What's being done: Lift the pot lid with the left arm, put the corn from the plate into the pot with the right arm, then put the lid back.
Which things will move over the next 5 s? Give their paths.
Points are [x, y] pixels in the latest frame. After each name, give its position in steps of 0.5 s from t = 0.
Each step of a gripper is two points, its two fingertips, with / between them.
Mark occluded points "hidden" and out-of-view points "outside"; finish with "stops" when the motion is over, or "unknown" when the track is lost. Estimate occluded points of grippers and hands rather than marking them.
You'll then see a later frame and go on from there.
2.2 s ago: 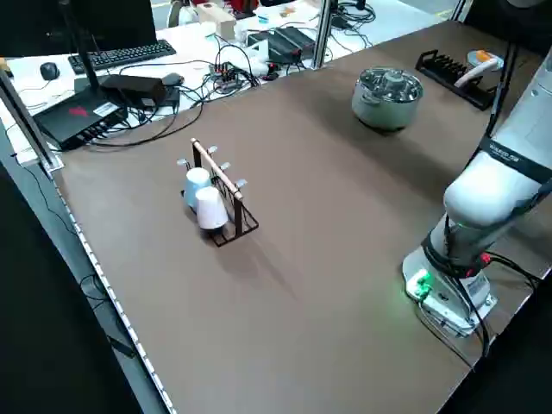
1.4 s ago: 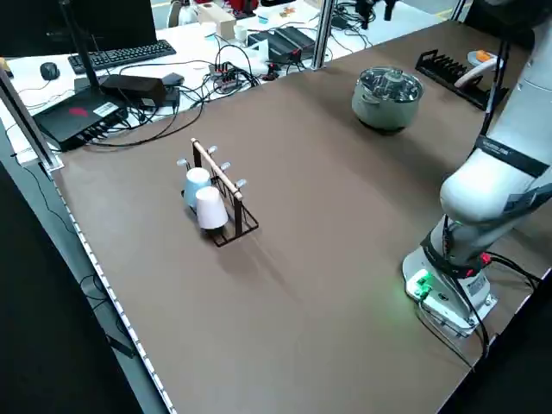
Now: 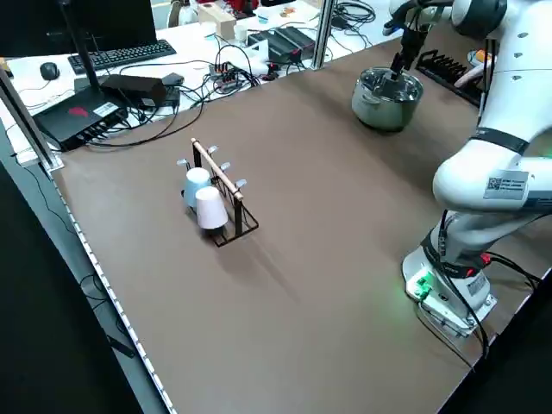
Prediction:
glass pot lid: [391, 84] [391, 84] [391, 84] [391, 84] [391, 84] [388, 70] [371, 65] [346, 66] [321, 67] stops
left gripper: [391, 75]/[398, 77] [391, 78]/[396, 79] [392, 78]/[397, 80] [393, 77]/[398, 80] [394, 77]/[399, 79] [390, 63]/[396, 66] [373, 58]/[378, 60] [348, 58]/[354, 60] [323, 59]/[330, 60] stops

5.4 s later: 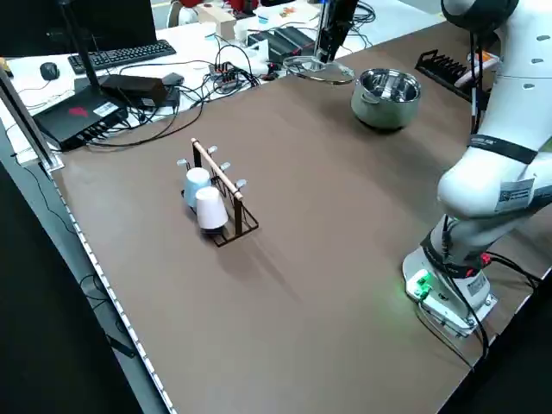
orange corn cob: [486, 58] [485, 58] [484, 58] hidden hidden [448, 42] [425, 63] [410, 76] [398, 86] [387, 96] [387, 96]
right gripper: [480, 46]/[495, 40] [480, 54]/[491, 47] [480, 57]/[488, 50] [477, 30]/[484, 24] [461, 35]/[468, 27] [442, 46]/[449, 38] [418, 66]/[425, 59] [405, 79]/[412, 73] [394, 89]/[402, 83] [385, 97]/[393, 92] [385, 78]/[394, 75]

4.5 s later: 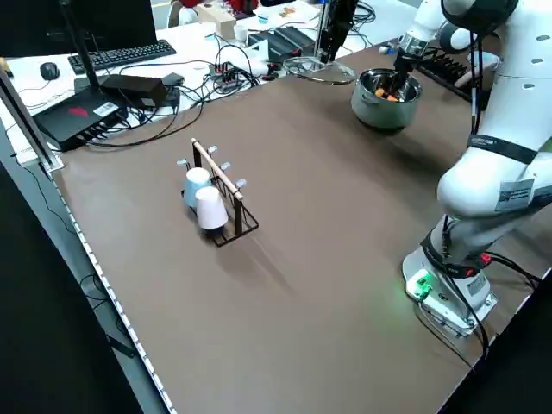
glass pot lid: [320, 70] [323, 69] [342, 65] [365, 62] [380, 65] [389, 68] [391, 72] [392, 75] [393, 78] stops
left gripper: [322, 61]/[329, 63] [325, 61]/[332, 62] [344, 57]/[351, 59] [367, 55]/[373, 57] [381, 59]/[387, 61] [391, 63]/[397, 65] [394, 67]/[399, 69] [396, 70]/[401, 72] [397, 72]/[402, 74] stops
right gripper: [385, 98]/[392, 93] [385, 80]/[394, 76] [408, 44]/[417, 40] [430, 14]/[440, 10] outside outside outside outside outside outside outside

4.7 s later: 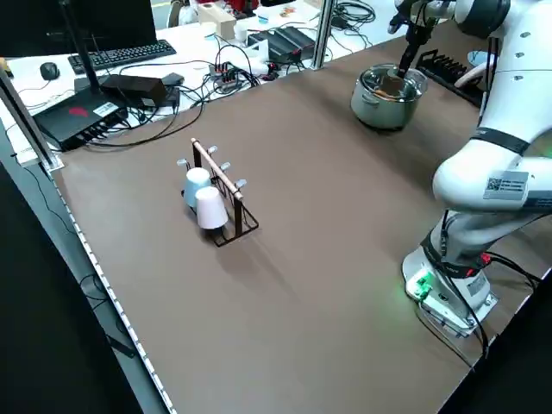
left gripper: [398, 75]/[404, 77] [398, 75]/[403, 77] [398, 76]/[403, 77] [398, 75]/[403, 77] [398, 73]/[403, 75] [398, 72]/[403, 73] [397, 74]/[402, 76] [396, 77]/[401, 78] [386, 61]/[395, 61] [375, 44]/[387, 42] [364, 27]/[380, 22]

